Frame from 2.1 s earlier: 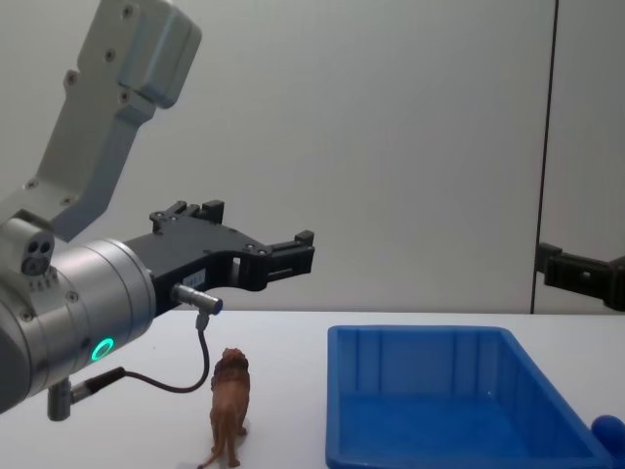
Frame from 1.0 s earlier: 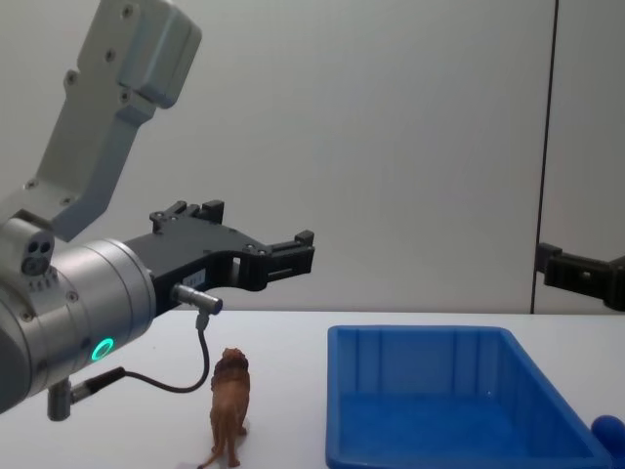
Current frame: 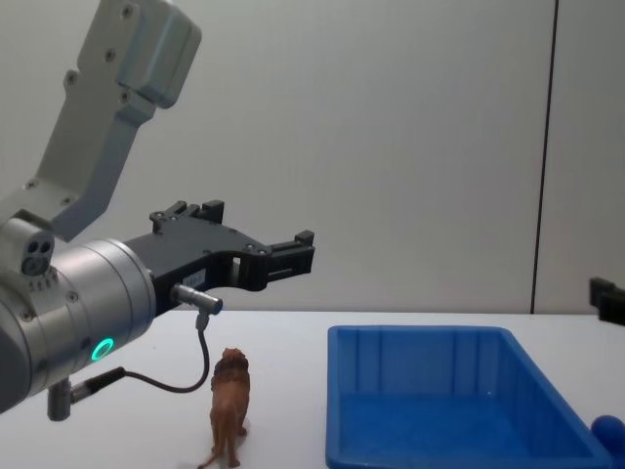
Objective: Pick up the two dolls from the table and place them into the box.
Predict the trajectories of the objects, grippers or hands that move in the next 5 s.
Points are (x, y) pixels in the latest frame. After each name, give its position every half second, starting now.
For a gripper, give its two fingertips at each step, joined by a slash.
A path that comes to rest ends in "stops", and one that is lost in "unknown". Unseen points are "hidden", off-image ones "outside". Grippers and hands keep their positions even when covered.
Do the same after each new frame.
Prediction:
pink toy pig: hidden hidden hidden hidden hidden hidden hidden (563, 302) (461, 400) (430, 466) (430, 466)
robot's right gripper: (604, 299)/outside outside outside outside outside outside outside (570, 287)/(600, 277) (475, 288)/(516, 275) (448, 307)/(520, 284) (498, 319)/(574, 295)

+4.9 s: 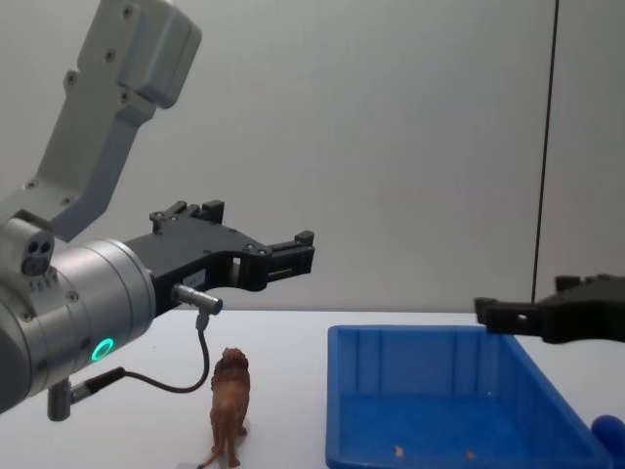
blue toy duck: (611, 449) (611, 449) (611, 449) (612, 448) (615, 445) (611, 418) (598, 355) (540, 302) (461, 362) (419, 434) (416, 438)
robot's right gripper: (483, 314)/(558, 290) (553, 349)/outside (587, 400)/outside (588, 458)/outside (600, 462)/outside (612, 455)/outside (602, 382)/outside (538, 291)/(559, 286) (458, 315)/(509, 298) (466, 304)/(538, 280) (526, 292)/(600, 271)

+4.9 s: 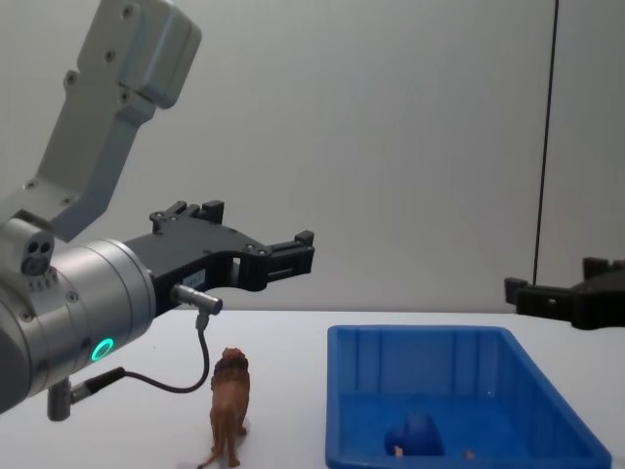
brown toy lion: (229, 404) (229, 404) (229, 404) (229, 404) (229, 404) (231, 400) (238, 380) (245, 360) (283, 352) (369, 363) (455, 373)
robot's left gripper: (212, 212)/(295, 241) (196, 231)/(279, 261) (161, 288)/(246, 313) (160, 342)/(241, 363) (173, 365)/(247, 389) (186, 386)/(254, 414) (204, 404)/(245, 425) (222, 401)/(240, 411) (253, 312)/(270, 323) (335, 245)/(352, 256) (374, 231)/(418, 258)
robot's right gripper: (518, 293)/(591, 271) (546, 290)/(621, 269) (554, 288)/outside stops

